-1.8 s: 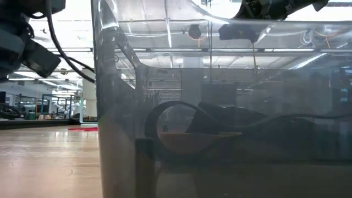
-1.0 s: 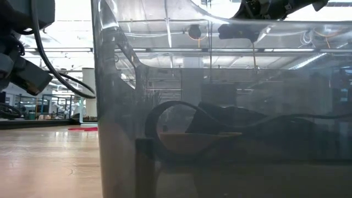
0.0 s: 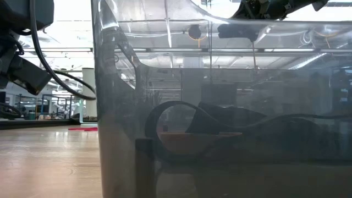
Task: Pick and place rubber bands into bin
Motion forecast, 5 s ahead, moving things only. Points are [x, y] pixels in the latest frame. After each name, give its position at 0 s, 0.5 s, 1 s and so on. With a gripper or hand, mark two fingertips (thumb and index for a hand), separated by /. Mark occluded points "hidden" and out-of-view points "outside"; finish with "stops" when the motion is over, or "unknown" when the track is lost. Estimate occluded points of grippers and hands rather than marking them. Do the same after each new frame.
green rubber band: hidden hidden hidden hidden [228, 33] [225, 88] [223, 92] [211, 42] [205, 7] [205, 58] [205, 120]
robot's left gripper: outside outside outside outside [223, 5]/[223, 5] [217, 88]/[218, 86] [218, 85]/[222, 76] [206, 41]/[213, 3] [208, 8]/outside [209, 10]/outside outside
robot's right gripper: [218, 36]/[219, 40] [218, 36]/[219, 40] [217, 34]/[219, 39] [219, 37]/[219, 42] [222, 43]/[222, 47] [222, 44]/[222, 47] [222, 44]/[222, 47] [222, 43]/[222, 47] [222, 43]/[222, 47] [222, 44]/[222, 47] [224, 38]/[223, 42]

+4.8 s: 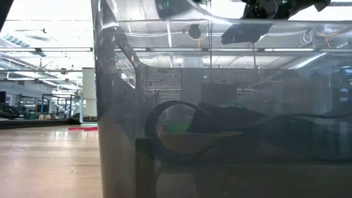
hand on the left: outside outside outside outside outside [61, 116]/[60, 119] [64, 117]/[63, 119] [63, 117]/[62, 119] [52, 117]/[50, 119] [43, 116]/[40, 119] [33, 116]/[30, 119]
hand on the right: outside outside outside outside outside outside [78, 109]/[77, 112] [80, 111]/[79, 114] [64, 110]/[62, 114] [56, 110]/[54, 115] [48, 111]/[46, 115]
robot's left gripper: outside outside outside [92, 4]/outside outside outside outside [98, 4]/outside [98, 5]/outside stops
robot's right gripper: [222, 44]/[222, 47] [237, 21]/[235, 29] [259, 42]/[257, 51] [297, 69]/[298, 76] [349, 112]/outside outside outside outside outside outside [283, 52]/[283, 52]

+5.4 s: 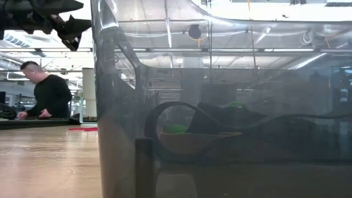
blue rubber band: hidden hidden [255, 33] [280, 95] [251, 108] [245, 111] stops
hand on the left: [25, 115]/[21, 119] [4, 114]/[1, 115] outside outside outside outside outside outside outside outside outside
hand on the right: [42, 112]/[40, 116] [31, 112]/[32, 117] [31, 114]/[31, 118] [20, 118]/[18, 120] outside [10, 114]/[8, 115] [11, 115]/[8, 117] [11, 115]/[8, 116] stops
robot's left gripper: [95, 20]/[83, 4] [80, 25]/[66, 8] [82, 32]/[69, 16] [82, 32]/[69, 16] [82, 32]/[69, 16] [82, 32]/[69, 16] [82, 32]/[69, 16] [82, 32]/[69, 16] [84, 34]/[74, 20] stops
robot's right gripper: outside outside [235, 65]/[235, 65] [260, 103]/[260, 103] [269, 100]/[268, 110] [281, 23]/[284, 41] outside outside outside outside outside

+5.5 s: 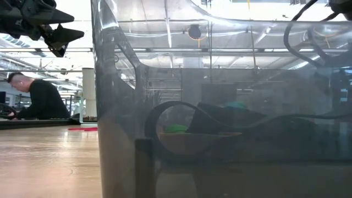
orange rubber band: hidden hidden hidden hidden [267, 88] [254, 97] [242, 101] [231, 105] stops
hand on the right: [11, 114]/[8, 117] [13, 115]/[10, 118] [16, 115]/[13, 118] [18, 116]/[15, 119] [16, 117]/[13, 119] [15, 117]/[12, 119] [16, 117]/[13, 119] [16, 117]/[14, 119] [16, 118]/[13, 119] [16, 118]/[14, 120] [17, 114]/[14, 117]
robot's left gripper: [85, 34]/[74, 20] [85, 34]/[74, 20] [85, 34]/[75, 19] [84, 35]/[74, 21] [83, 42]/[73, 29] [83, 42]/[73, 29] [83, 42]/[73, 29] [84, 40]/[74, 26] [84, 41]/[75, 27] stops
robot's right gripper: outside [252, 14]/[252, 14] outside outside [260, 79]/[260, 79] [264, 110]/[264, 111] [270, 104]/[260, 112] outside/[234, 1] [247, 58]/[242, 61] [253, 115]/[248, 115] [248, 126]/[244, 124]

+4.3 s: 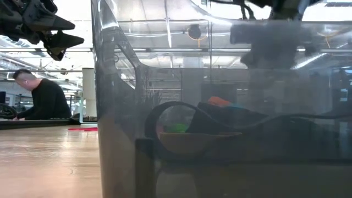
green rubber band: hidden hidden hidden hidden hidden hidden hidden hidden hidden [219, 2] [256, 83]
hand on the right: [16, 118]/[13, 120] [17, 117]/[14, 119] [16, 110]/[14, 113] [15, 103]/[14, 107] [16, 112]/[13, 116] [18, 116]/[14, 119] outside [17, 117]/[14, 119] [15, 108]/[13, 111] [18, 96]/[15, 98] [19, 93]/[17, 96]
robot's right gripper: [255, 103]/[250, 102] [252, 125]/[247, 123] [250, 138]/[245, 136] [252, 144]/[247, 142] [254, 142]/[249, 140] [267, 152]/[260, 149] [259, 151]/[259, 151] [210, 34]/[210, 34] outside outside [253, 76]/[253, 76]

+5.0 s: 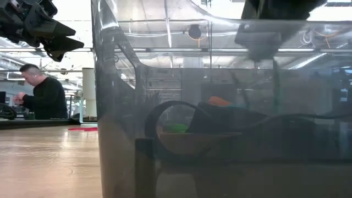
green rubber band: [256, 83] [257, 96] [252, 96] [249, 106] stops
hand on the left: [15, 96]/[13, 99] [16, 97]/[14, 99] [17, 97]/[14, 99] outside outside outside outside outside outside [14, 118]/[10, 119] [19, 109]/[16, 112]
hand on the right: [19, 93]/[17, 96] [20, 94]/[17, 97] [20, 95]/[18, 97] [18, 98]/[16, 101] [17, 104]/[14, 107] [18, 111]/[16, 114] [21, 115]/[18, 117] [27, 117]/[24, 119] [26, 117]/[24, 119] [19, 114]/[15, 116] [19, 102]/[16, 104]
robot's left gripper: [84, 46]/[76, 34] [84, 46]/[76, 34] [84, 45]/[76, 34] [85, 45]/[76, 33] [85, 44]/[77, 31] [93, 49]/[90, 38] [94, 89]/[99, 88] [94, 116]/[102, 118] [85, 131]/[96, 134] [90, 133]/[95, 134] [96, 133]/[96, 133]
robot's right gripper: [253, 76]/[253, 76] [253, 99]/[252, 99] [247, 96]/[244, 102] [215, 11]/[213, 37] outside/[223, 4] [241, 7]/[236, 22] [240, 13]/[237, 23] [240, 16]/[237, 25] [240, 17]/[237, 26] stops

